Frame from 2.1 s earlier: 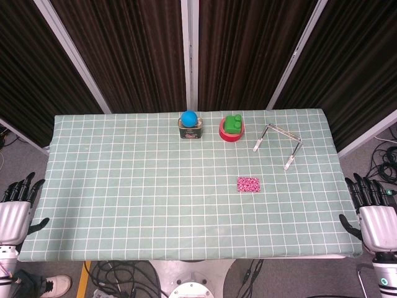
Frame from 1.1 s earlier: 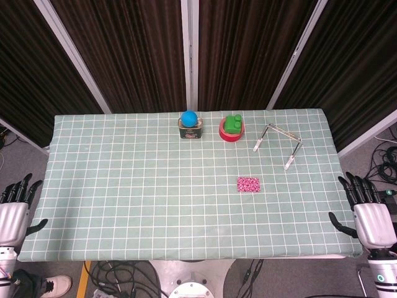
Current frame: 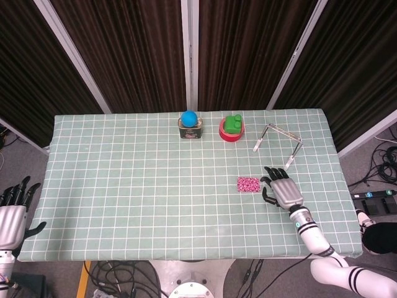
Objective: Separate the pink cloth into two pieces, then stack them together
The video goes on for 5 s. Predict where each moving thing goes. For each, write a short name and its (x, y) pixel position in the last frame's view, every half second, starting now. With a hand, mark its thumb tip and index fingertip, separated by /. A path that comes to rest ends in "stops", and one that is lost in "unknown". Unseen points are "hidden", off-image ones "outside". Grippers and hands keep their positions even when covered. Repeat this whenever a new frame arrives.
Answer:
pink patterned card: (248, 184) (248, 184) (239, 185) (229, 186) (223, 187) (223, 187) (225, 190) stops
pink patterned card: (248, 184) (248, 184) (244, 185) (239, 185) (237, 185) (239, 185) (243, 194) stops
right robot hand: (265, 188)/(261, 181) (260, 188)/(258, 183) (248, 190)/(244, 184) (239, 190)/(236, 184) (237, 190)/(233, 183) (244, 191)/(241, 185) (249, 205)/(245, 198) (252, 198)/(248, 190) (247, 201)/(244, 193) (247, 208)/(243, 200) (241, 200)/(239, 193)

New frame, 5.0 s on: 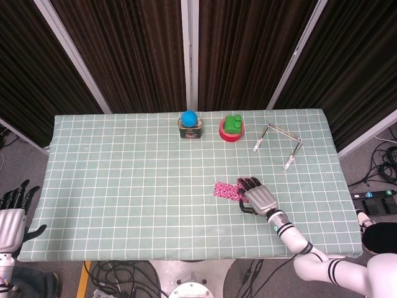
pink patterned card: (225, 190) (215, 189) stops
pink patterned card: (243, 194) (243, 194) (243, 195) (244, 196) (244, 196) (244, 201) stops
right robot hand: (241, 200)/(238, 192) (230, 197)/(226, 191) (246, 193)/(243, 186) (246, 197)/(243, 190) (245, 195)/(242, 188) (244, 201)/(241, 193) (245, 198)/(248, 183) (252, 198)/(248, 176) (253, 196)/(248, 176) (251, 195)/(247, 177) (249, 193)/(246, 178)

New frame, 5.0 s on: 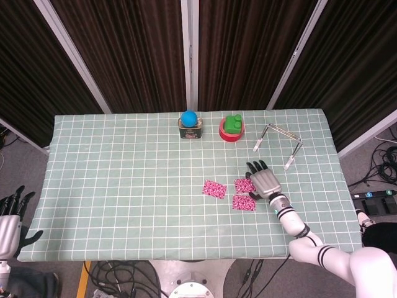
pink patterned card: (244, 202) (243, 204) (243, 204) (243, 204) (243, 204) (243, 204) (243, 204) (243, 204) (243, 201) (226, 192) (214, 189)
pink patterned card: (246, 186) (246, 186) (227, 189) (216, 189) stops
right robot hand: (249, 193)/(246, 178) (248, 193)/(248, 178) (227, 197)/(229, 181) (214, 197)/(219, 181) (220, 199)/(224, 182) (242, 211)/(245, 194) (240, 213)/(243, 196) (239, 212)/(243, 196) (240, 209)/(242, 193) (225, 199)/(227, 184) (210, 196)/(215, 181)

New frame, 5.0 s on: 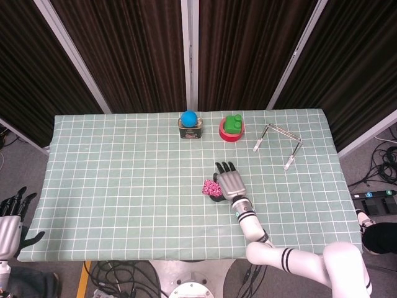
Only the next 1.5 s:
right robot hand: (210, 196)/(215, 181) (210, 195)/(214, 180) (211, 196)/(215, 180) (225, 192)/(227, 171)

